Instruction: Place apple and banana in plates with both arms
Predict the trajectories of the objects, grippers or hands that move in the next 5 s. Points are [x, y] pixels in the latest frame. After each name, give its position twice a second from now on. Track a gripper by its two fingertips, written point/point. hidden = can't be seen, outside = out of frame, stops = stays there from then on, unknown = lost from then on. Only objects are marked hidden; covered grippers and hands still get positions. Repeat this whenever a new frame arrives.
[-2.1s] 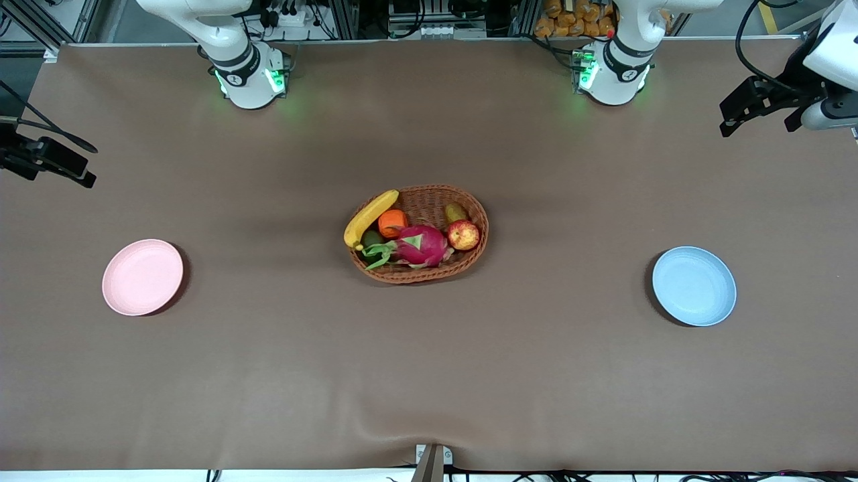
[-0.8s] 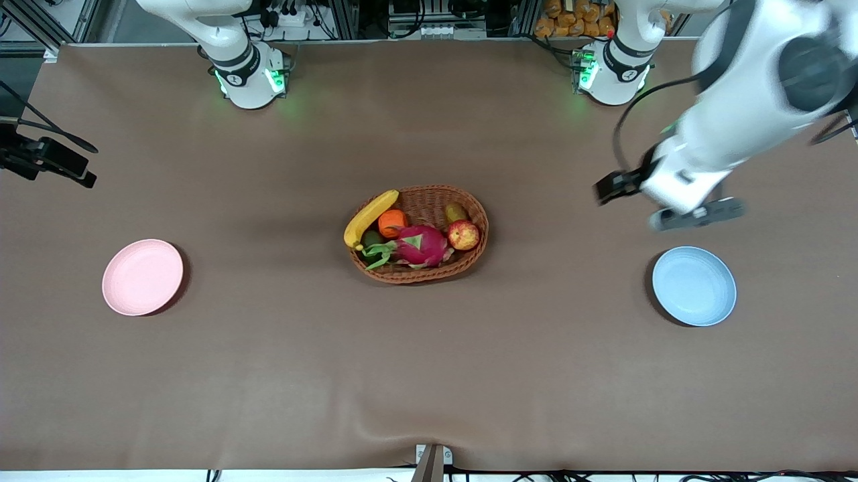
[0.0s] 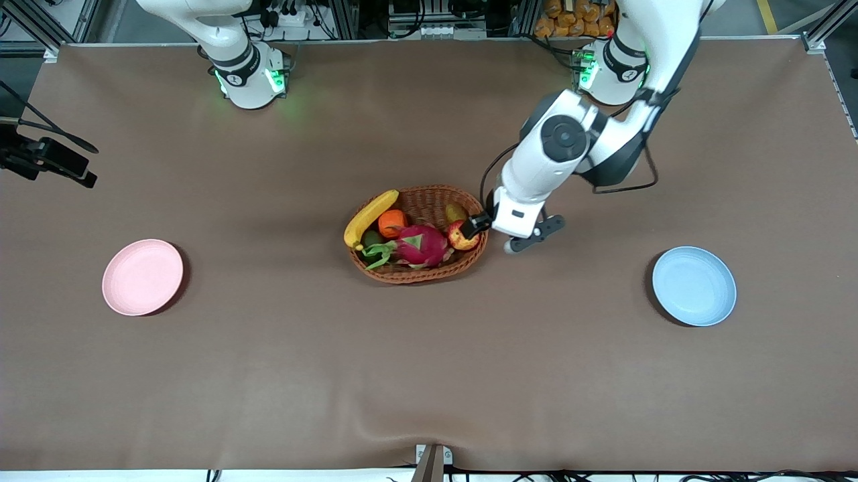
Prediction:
red apple: [464, 236] [464, 236] [464, 236] [464, 236] [507, 239] [574, 243] [640, 250] [704, 268] [704, 279] [696, 287] [682, 298]
robot's left gripper: [468, 235]/[500, 219] [453, 241]/[483, 225] [452, 237]/[481, 221] [452, 239]/[478, 225] [453, 240]/[472, 229] [509, 229]/[532, 217] [633, 248]/[659, 242] [708, 264]/[731, 265] [700, 275]/[716, 278] [696, 284]/[708, 288] [713, 277]/[727, 283]
robot's right gripper: [39, 175]/[92, 182] [39, 175]/[92, 182] [39, 175]/[92, 182] [40, 175]/[93, 182] [40, 175]/[93, 182] [40, 175]/[93, 182] [41, 175]/[94, 182] [41, 175]/[94, 182] [57, 180]/[108, 185] [115, 225]/[163, 226] [208, 235]/[252, 243]

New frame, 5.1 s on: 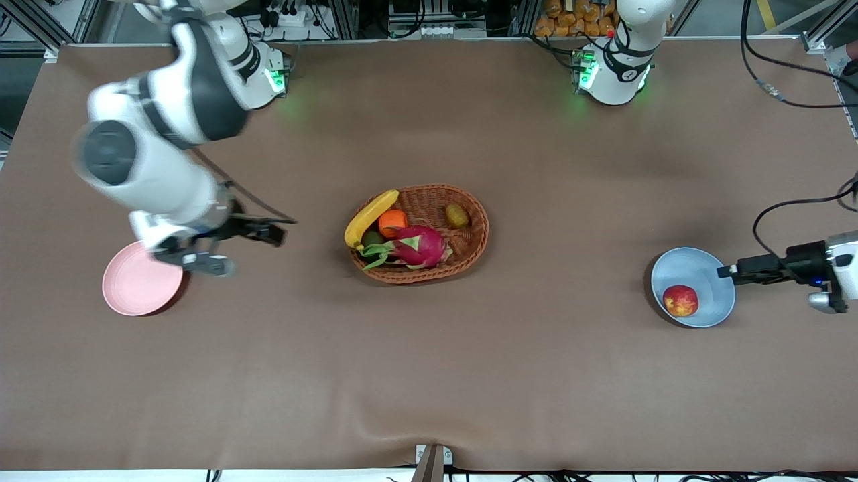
yellow banana: [369, 217] [369, 217] [369, 217] [369, 217] [370, 217] [366, 215] [354, 209] [282, 220] [195, 237] [152, 250] [144, 260]
robot's left gripper: [720, 274]/[734, 280] [701, 257]/[733, 258] [671, 233]/[719, 232] [706, 207]/[761, 203] [728, 169]/[786, 162] [730, 146]/[784, 138] [730, 139]/[784, 131] [717, 140]/[773, 133] [716, 144]/[773, 137] [710, 144]/[767, 138] [704, 143]/[761, 137]
robot's right gripper: [235, 232]/[278, 241] [305, 214]/[342, 229] [327, 209]/[358, 224] [342, 214]/[370, 229] [352, 219]/[370, 229] [352, 222]/[367, 230] [340, 213]/[356, 222] [267, 227]/[285, 234] [160, 248]/[180, 252] [136, 266]/[154, 268] [134, 277]/[151, 276]

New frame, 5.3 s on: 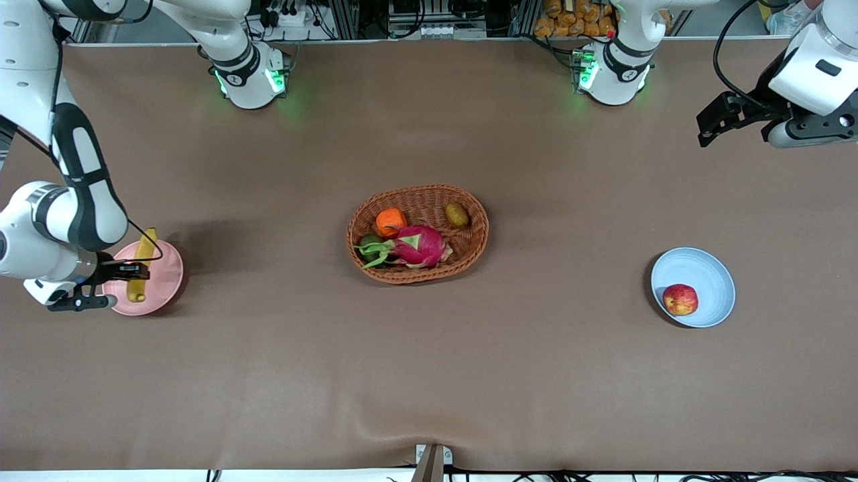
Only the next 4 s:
robot's left gripper: [703, 143]/[760, 137] [705, 143]/[762, 137] [706, 143]/[763, 137] [708, 143]/[766, 137] [709, 142]/[767, 136] [711, 140]/[768, 134] [713, 139]/[770, 133] [713, 137]/[770, 131] [717, 134]/[776, 127]
robot's right gripper: [128, 277]/[145, 275] [127, 284]/[148, 282] [93, 291]/[129, 285] [60, 289]/[103, 279] [45, 235]/[98, 237] [23, 210]/[74, 218] [35, 185]/[86, 192] [21, 176]/[76, 180] [21, 176]/[77, 178]

